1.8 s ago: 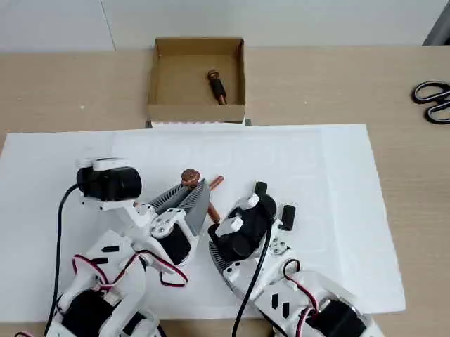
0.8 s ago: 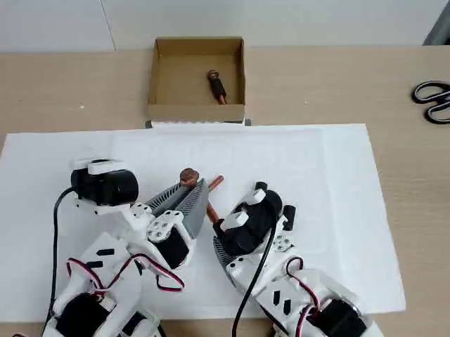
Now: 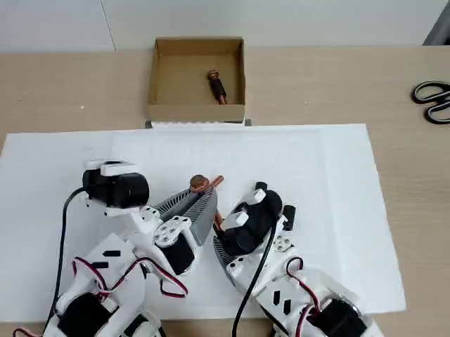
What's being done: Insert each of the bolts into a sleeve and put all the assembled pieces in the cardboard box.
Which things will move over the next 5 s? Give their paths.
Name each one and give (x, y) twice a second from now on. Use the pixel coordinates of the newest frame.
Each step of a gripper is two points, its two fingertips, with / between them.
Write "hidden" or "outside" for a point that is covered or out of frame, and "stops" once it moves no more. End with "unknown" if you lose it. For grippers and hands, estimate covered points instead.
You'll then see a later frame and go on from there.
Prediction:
copper bolt: (208, 201) (206, 200) (206, 201) (210, 205) (214, 214) (219, 222) (223, 228) (227, 230) (250, 222) (280, 207) (289, 175)
black sleeve: (222, 232) (222, 232) (223, 232) (221, 234) (222, 234) (224, 235) (225, 234) (227, 232) (249, 222) (271, 213) hidden
left gripper: (198, 189)/(214, 188) (195, 187)/(211, 185) (195, 187)/(211, 186) (199, 192)/(214, 191) (203, 199)/(218, 202) (208, 207)/(222, 212) (203, 207)/(218, 213) (185, 193)/(201, 199) (156, 186)/(168, 190) (135, 180)/(141, 181) (136, 173)/(142, 174)
right gripper: (214, 237)/(229, 225) (214, 237)/(229, 225) (214, 237)/(229, 225) (211, 239)/(226, 227) (214, 239)/(229, 227) (217, 239)/(231, 227) (218, 237)/(233, 226) (216, 230)/(233, 223) (237, 220)/(256, 213) (268, 208)/(287, 201) (277, 178)/(296, 172)

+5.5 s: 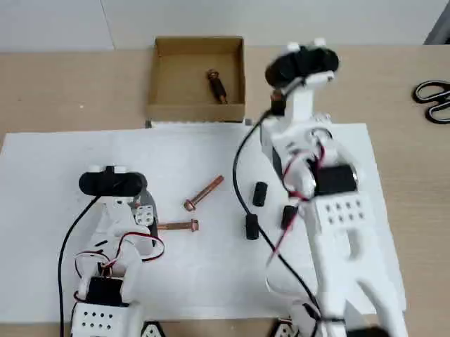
copper bolt: (279, 112) (253, 82) (231, 75) (230, 87) (233, 90) stops
black sleeve: (279, 112) (253, 81) (231, 75) hidden (233, 89) stops
copper bolt with black sleeve: (217, 87) (217, 87) (217, 87) (208, 88) stops
right gripper: (268, 117)/(287, 112) (245, 86)/(261, 82) (224, 79)/(239, 75) (218, 86)/(237, 80) (227, 97)/(245, 94) (231, 128)/(247, 137) (234, 159)/(248, 182) (225, 170)/(244, 196) (224, 173)/(244, 197) (227, 179)/(247, 198) (242, 190)/(261, 192)

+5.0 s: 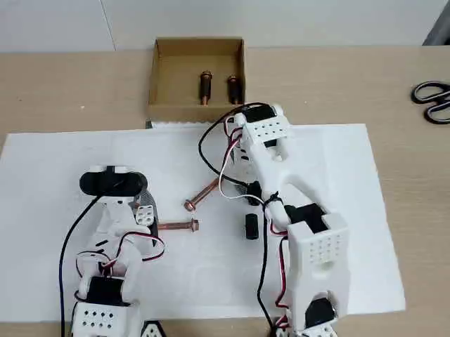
black sleeve: (255, 193) (261, 163) (295, 197) hidden hidden hidden hidden hidden hidden hidden hidden
left gripper: (136, 173)/(142, 174) (134, 187)/(140, 188) (110, 188)/(116, 189) (93, 167)/(102, 165) (93, 175)/(109, 170) (102, 190)/(121, 180) (107, 197)/(129, 181) (112, 204)/(136, 182) (115, 209)/(139, 185) (117, 210)/(140, 189) (119, 202)/(135, 187)
right gripper: (241, 192)/(261, 194) (251, 161)/(270, 164) (283, 194)/(304, 197) (294, 214)/(314, 218) (307, 222)/(326, 228) (314, 223)/(333, 230) (316, 224)/(335, 232) stops

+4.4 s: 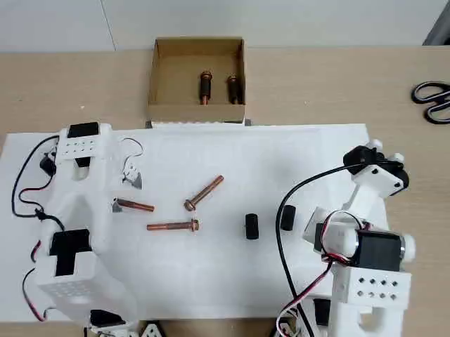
copper bolt: (129, 204) (129, 199) (130, 194) (136, 180) (172, 135) (200, 101) (184, 143) (168, 184) (179, 193) (191, 196) (197, 202)
black sleeve: hidden hidden hidden hidden hidden (284, 217) (276, 229) (256, 234) hidden hidden hidden
black sleeve: (288, 218) (285, 215) (282, 213) (279, 211) (282, 212) (283, 212) hidden hidden hidden hidden (283, 212)
copper bolt: (204, 193) (200, 194) (195, 196) stops
copper bolt: (173, 226) (170, 228) (167, 231) (165, 232) (165, 232) (165, 232) (165, 232) (165, 232) hidden hidden hidden
thin white sheet: (221, 218) (217, 219) (213, 219) stops
left gripper: (117, 212)/(141, 189) (118, 204)/(136, 188) (120, 195)/(132, 186) (125, 179)/(134, 175) (163, 128)/(175, 124) (191, 95)/(209, 94) (175, 134)/(194, 134) (155, 178)/(175, 176) (168, 189)/(186, 185) (182, 193)/(200, 190) (188, 198)/(206, 196)
right gripper: (319, 226)/(337, 234) (319, 225)/(337, 234) (319, 225)/(337, 233) (318, 224)/(337, 232) (311, 222)/(331, 227) (281, 222)/(301, 218) (262, 229)/(284, 222) (245, 239)/(263, 227) (240, 251)/(256, 237) (230, 256)/(245, 242) (218, 250)/(233, 237)

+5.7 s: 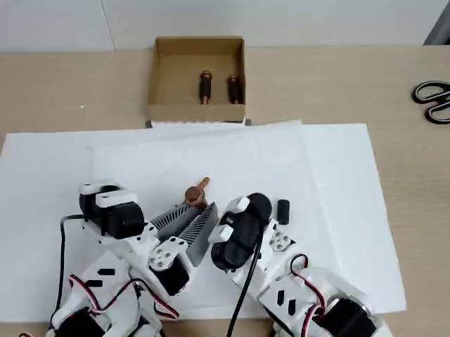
copper bolt: (205, 209) (212, 219) (219, 230) (229, 230) (239, 230) hidden (240, 157) (221, 89) (208, 76) (211, 80) (214, 84)
black sleeve: hidden hidden hidden hidden hidden (262, 222) (239, 157) (221, 90) (207, 73) hidden hidden
left gripper: (195, 203)/(214, 203) (201, 211)/(219, 214) (207, 219)/(224, 225) (190, 209)/(203, 212) (174, 198)/(181, 200) (154, 203)/(160, 205) (150, 205)/(157, 206) stops
right gripper: (219, 246)/(233, 233) (218, 245)/(233, 232) (217, 244)/(232, 232) (225, 241)/(240, 229) (232, 239)/(248, 227) (246, 225)/(266, 217) (226, 162)/(247, 153) (210, 95)/(228, 88) (198, 77)/(215, 70) stops

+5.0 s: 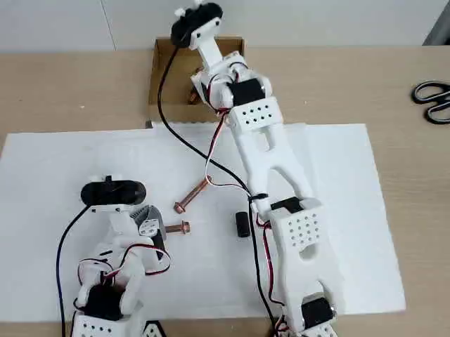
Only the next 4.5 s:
right gripper: (198, 80)/(218, 72) (213, 107)/(233, 104) (215, 159)/(235, 164) (220, 176)/(236, 189) (224, 194)/(237, 215) (215, 201)/(228, 225) (211, 200)/(223, 223) (223, 219)/(243, 223) (231, 222)/(250, 221) (231, 218)/(251, 215)

